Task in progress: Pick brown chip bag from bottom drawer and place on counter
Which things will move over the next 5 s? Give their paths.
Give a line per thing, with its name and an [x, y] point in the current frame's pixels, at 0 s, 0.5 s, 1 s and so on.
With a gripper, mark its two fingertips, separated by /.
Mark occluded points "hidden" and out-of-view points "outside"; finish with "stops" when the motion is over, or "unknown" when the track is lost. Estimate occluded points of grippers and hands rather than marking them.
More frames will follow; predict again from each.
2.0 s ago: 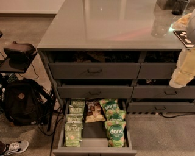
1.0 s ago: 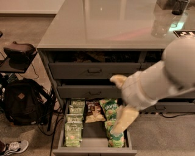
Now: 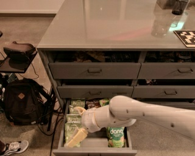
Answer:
robot gripper with yellow fingers: [66, 146]/[74, 108] [63, 137]/[75, 107] [70, 127]/[81, 104] [72, 127]/[85, 105] [78, 127]/[92, 106] [83, 125]/[97, 107] [87, 123]/[101, 107] [90, 121]/[103, 106] [93, 120]/[104, 106] [92, 119]/[103, 105] [92, 119]/[103, 105]

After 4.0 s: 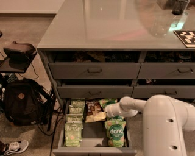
robot gripper with yellow fingers: [93, 120]/[104, 106] [92, 119]/[103, 105] [92, 119]/[103, 105] [91, 119]/[102, 105] [91, 119]/[102, 106] [91, 119]/[102, 106] [90, 119]/[101, 106] [89, 119]/[101, 107] [88, 119]/[101, 107] stops

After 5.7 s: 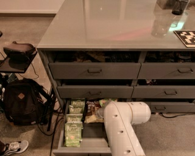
robot gripper with yellow fingers: [86, 121]/[100, 108] [86, 122]/[100, 108] [88, 120]/[98, 112] [92, 117]/[96, 114] [92, 116]/[95, 114] [92, 116]/[95, 114] [92, 116]/[94, 114] [91, 117]/[95, 113] [88, 117]/[97, 110] [86, 118]/[98, 108] [83, 123]/[99, 108]

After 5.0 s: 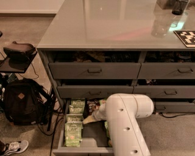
brown chip bag: [95, 110] [96, 110] [96, 110] [96, 110] [96, 110] [96, 110] [95, 110] [93, 110] [91, 110] [92, 109] [99, 108]
robot gripper with yellow fingers: [83, 123]/[99, 108] [84, 124]/[100, 110] [85, 123]/[101, 110] [86, 122]/[100, 111] [88, 121]/[100, 112] [90, 119]/[97, 113] [92, 117]/[95, 114] [90, 117]/[93, 114] [88, 116]/[91, 113] [91, 114]/[94, 111] [99, 112]/[101, 110]

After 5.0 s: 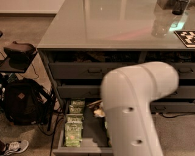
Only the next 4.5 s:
brown chip bag: [99, 108] [104, 108] [104, 110] [114, 110] [126, 103] [130, 99] [128, 99] [119, 101] [113, 107] [112, 110]
robot gripper with yellow fingers: [99, 112]/[101, 110] [105, 112]/[107, 109] [108, 116]/[110, 113] [120, 116]/[121, 112] [133, 106]/[132, 101] [137, 99]/[135, 94] [135, 98]/[133, 94] [127, 99]/[126, 95] [124, 101]/[122, 98] [122, 103]/[121, 100]

